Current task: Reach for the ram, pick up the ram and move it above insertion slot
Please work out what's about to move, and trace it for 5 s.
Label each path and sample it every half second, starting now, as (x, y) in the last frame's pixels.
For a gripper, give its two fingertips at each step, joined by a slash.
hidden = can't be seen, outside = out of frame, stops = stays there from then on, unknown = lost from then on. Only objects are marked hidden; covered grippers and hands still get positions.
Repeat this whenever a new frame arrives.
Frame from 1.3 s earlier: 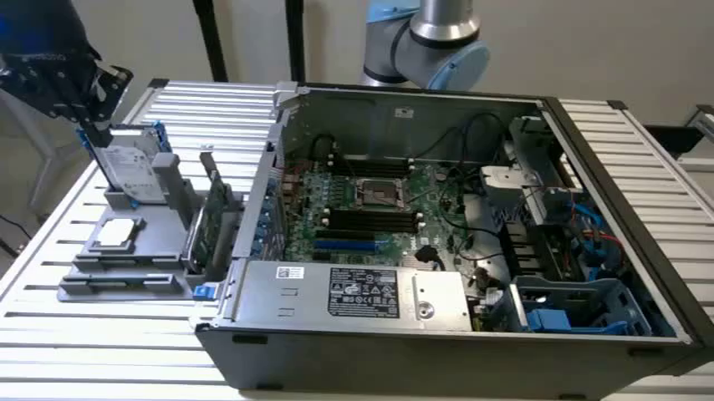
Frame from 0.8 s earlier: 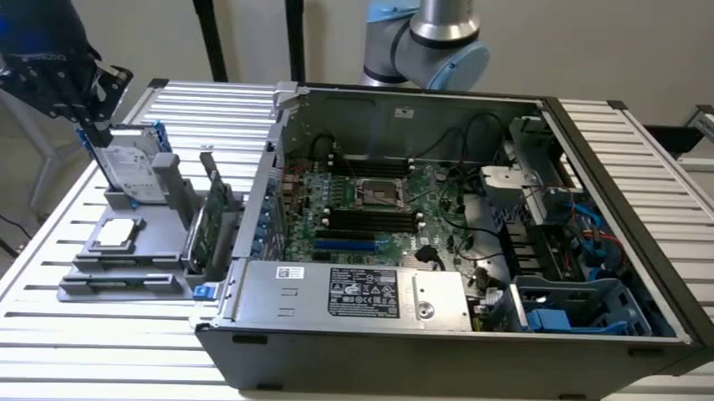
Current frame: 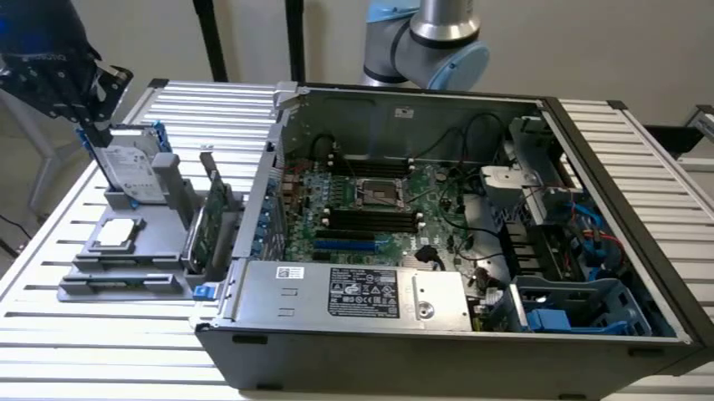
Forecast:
gripper: (110, 140)/(109, 140) (106, 146)/(106, 146) (98, 157)/(97, 157) (90, 166)/(89, 166) (84, 175)/(84, 175) stops

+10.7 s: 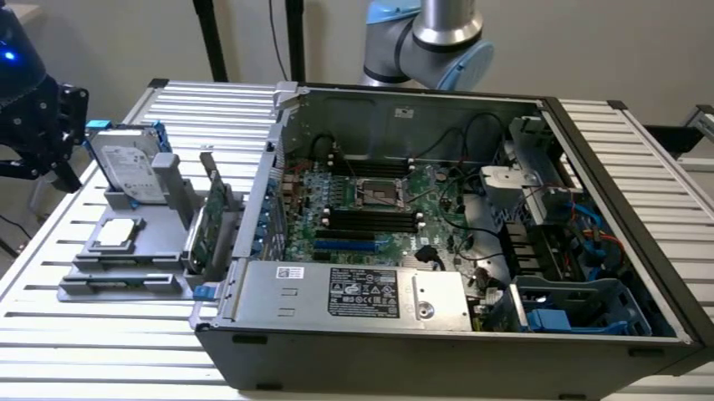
gripper: (78, 188)/(78, 189) (82, 190)/(82, 190) (86, 191)/(86, 192) (88, 192)/(88, 192) (88, 192)/(88, 192) (87, 192)/(87, 193) (87, 191)/(85, 196) (89, 189)/(81, 208) (91, 195)/(81, 220) (92, 203)/(83, 227) (93, 210)/(84, 235)

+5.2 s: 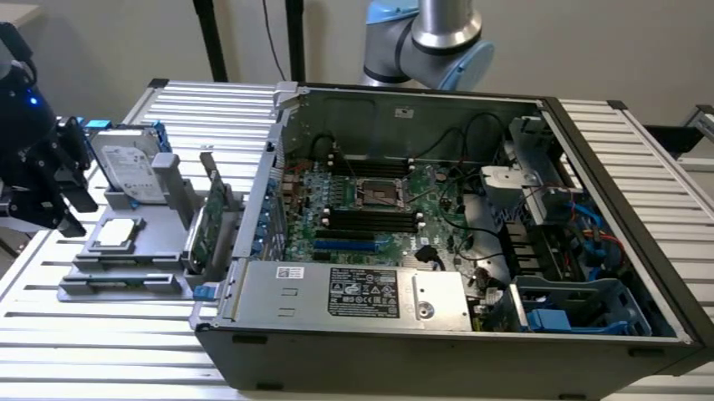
gripper: (94, 213)/(85, 238) (95, 220)/(86, 245) (96, 226)/(87, 251) (99, 232)/(90, 257) (102, 237)/(93, 262) (104, 242)/(96, 266) (107, 247)/(99, 271) (109, 251)/(102, 275) (112, 256)/(105, 280) (114, 260)/(107, 284) (117, 264)/(110, 288)

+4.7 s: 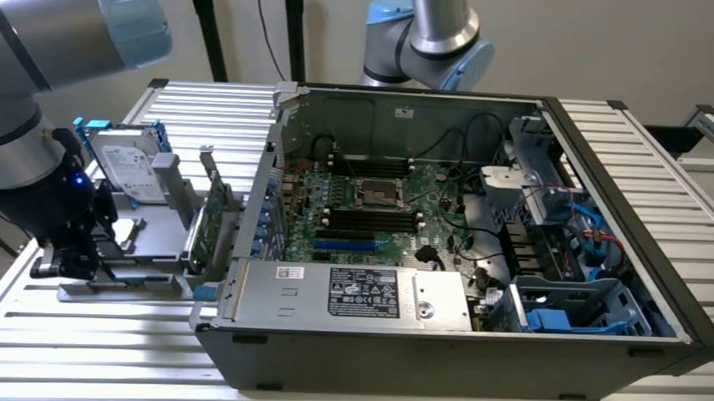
green RAM stick: (118, 284) (118, 284) (118, 284) (118, 284) (118, 284) (118, 284) (118, 284) (117, 282) (116, 281) (112, 276) (106, 268)
gripper: (115, 262)/(108, 286) (118, 266)/(111, 290) (120, 270)/(113, 294) (122, 274)/(116, 298) (123, 276)/(117, 298) (121, 285)/(120, 291) (121, 287)/(121, 289) (121, 287)/(121, 289) (121, 286)/(120, 288) (118, 282)/(117, 284) (113, 273)/(112, 275)

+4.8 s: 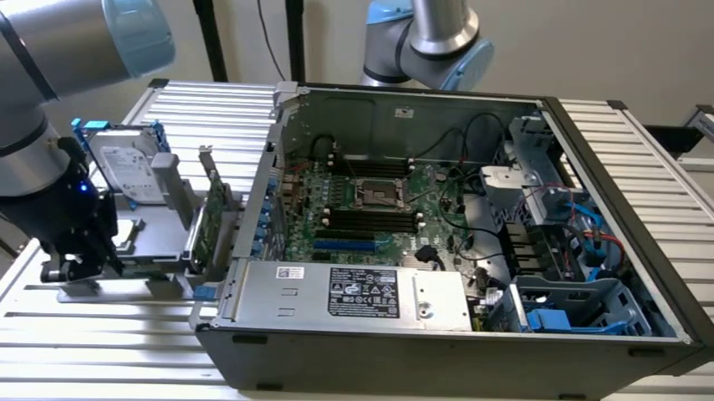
green RAM stick: (108, 272) (102, 263) (95, 254) (88, 244) (86, 230) (84, 216) (81, 201) (79, 187) (89, 179) (100, 171) (106, 166)
gripper: (115, 277)/(114, 279) (109, 266)/(108, 269) (103, 258)/(102, 260) (96, 246)/(96, 248) (92, 231)/(91, 233) (94, 217)/(93, 219) (97, 201)/(96, 203) (103, 182)/(102, 185) (113, 170)/(112, 172) (125, 165)/(124, 167) (138, 159)/(137, 161)

